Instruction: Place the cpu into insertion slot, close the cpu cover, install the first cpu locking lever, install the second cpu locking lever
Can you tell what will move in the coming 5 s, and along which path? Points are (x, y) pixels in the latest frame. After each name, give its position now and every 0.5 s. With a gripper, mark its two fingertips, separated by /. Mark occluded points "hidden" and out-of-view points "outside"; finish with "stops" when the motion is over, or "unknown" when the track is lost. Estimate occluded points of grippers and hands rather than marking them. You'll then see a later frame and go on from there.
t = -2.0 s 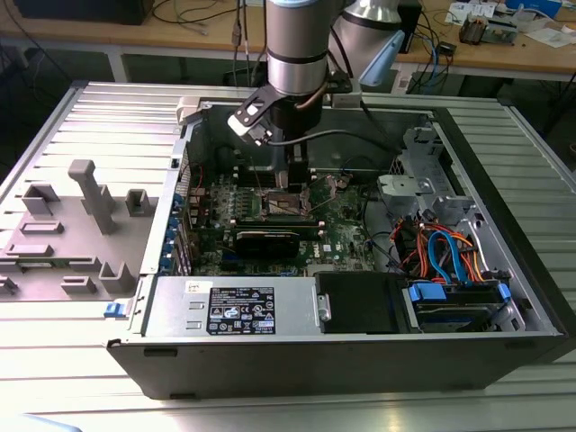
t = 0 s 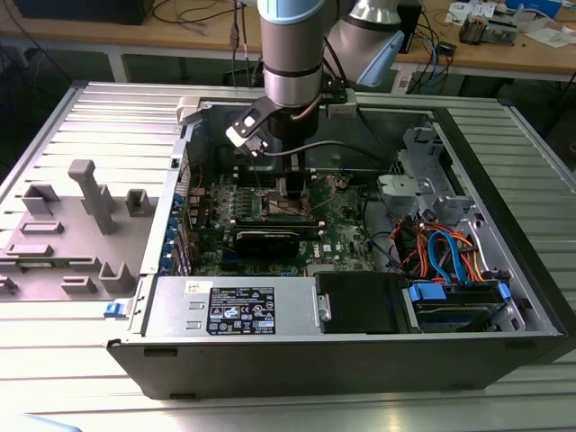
silver cpu chip: (292, 193) (291, 195) (290, 196) (288, 198) (287, 199) stops
gripper: (294, 199)/(292, 181) (290, 202)/(288, 184) (289, 203)/(288, 185) (287, 206)/(285, 188) (287, 208)/(285, 190) (287, 210)/(285, 192) stops

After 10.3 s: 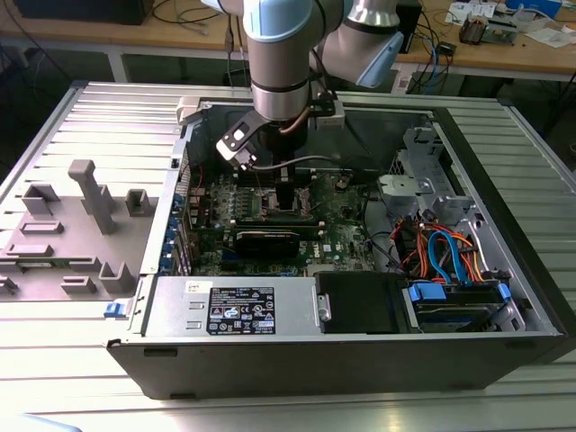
gripper: (286, 209)/(285, 188) (286, 208)/(285, 187) (286, 208)/(285, 187) (286, 203)/(285, 193) (285, 198)/(285, 198) (282, 198)/(282, 198) stops

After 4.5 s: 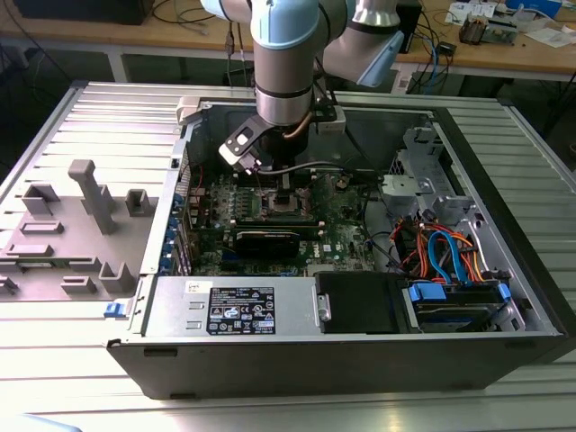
gripper: (283, 203)/(283, 203) (283, 203)/(283, 203) (283, 202)/(283, 202) (283, 196)/(283, 196) (284, 193)/(284, 193) (284, 193)/(284, 193) (284, 193)/(284, 193) (284, 193)/(284, 193) (285, 189)/(285, 189) stops

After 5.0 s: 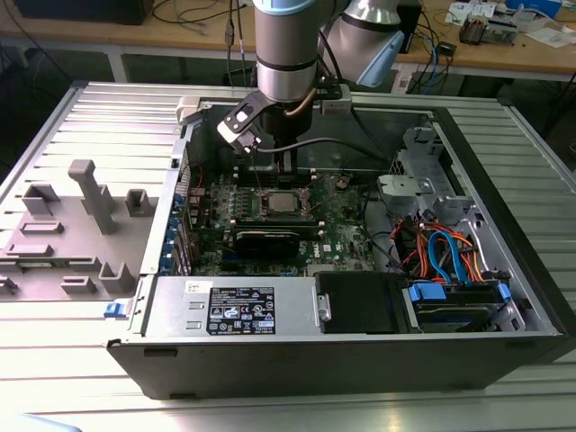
gripper: (285, 188)/(285, 188) (285, 188)/(285, 188) (285, 188)/(285, 188) (285, 188)/(285, 188) (285, 186)/(285, 186) (285, 182)/(285, 181) (286, 174)/(286, 174) (290, 173)/(290, 173) (292, 173)/(292, 173) (296, 173)/(296, 173) (309, 174)/(309, 174)

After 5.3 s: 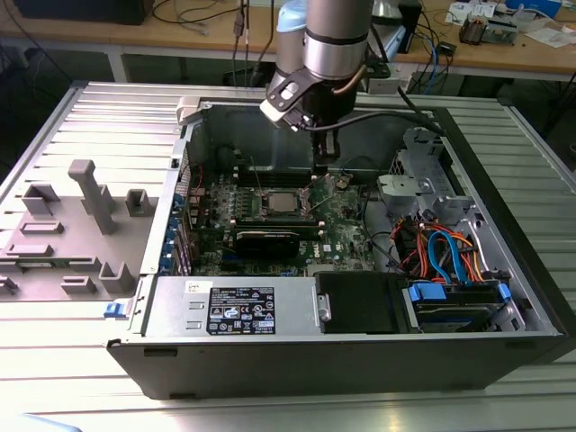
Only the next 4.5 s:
gripper: (318, 175)/(318, 174) (333, 175)/(332, 175) (342, 175)/(342, 175) (346, 176)/(346, 176) (345, 180)/(345, 180) (344, 185)/(344, 184) (344, 186)/(344, 186) (341, 186)/(341, 186) (334, 186)/(334, 186) (328, 186)/(328, 186)

